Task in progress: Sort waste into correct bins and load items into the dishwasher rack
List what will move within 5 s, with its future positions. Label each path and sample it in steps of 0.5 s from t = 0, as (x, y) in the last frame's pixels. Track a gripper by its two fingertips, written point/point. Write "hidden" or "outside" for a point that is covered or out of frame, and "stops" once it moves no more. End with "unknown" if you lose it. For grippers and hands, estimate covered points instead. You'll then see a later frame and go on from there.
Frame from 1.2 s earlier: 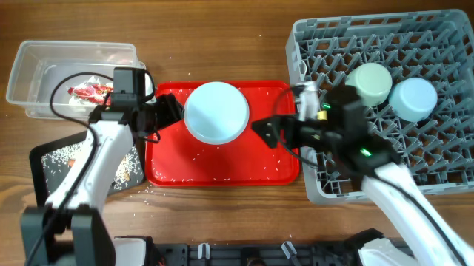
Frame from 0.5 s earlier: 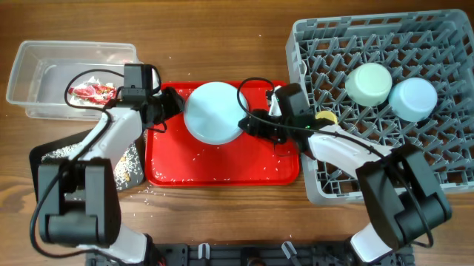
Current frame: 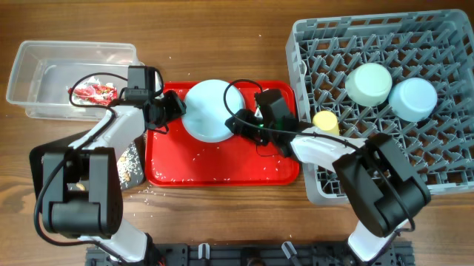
light blue plate: (213, 111) (206, 107) (229, 109) (316, 57) (320, 75) (330, 77) stops
robot's left gripper: (173, 113)/(185, 107) (175, 108)/(188, 101) (178, 110)/(200, 97) (168, 100)/(193, 90) (167, 105)/(193, 95) (160, 117)/(189, 107) (95, 148)/(138, 138) stops
robot's right gripper: (226, 123)/(238, 129) (216, 113)/(221, 114) (230, 120)/(232, 119) (308, 80)/(313, 79) (306, 83)/(316, 79) (319, 82)/(353, 69) (339, 144)/(381, 128) (351, 145)/(334, 184) (377, 129)/(392, 142) (356, 129)/(392, 136) (355, 129)/(391, 137)

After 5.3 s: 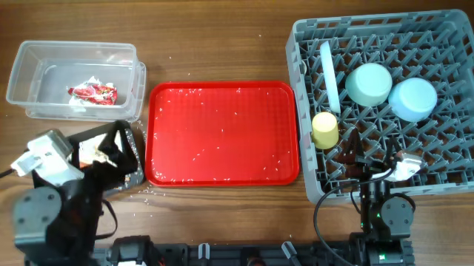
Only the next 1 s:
robot's left gripper: (81, 142)/(124, 127) (118, 143)/(151, 137) (124, 143)/(158, 139)

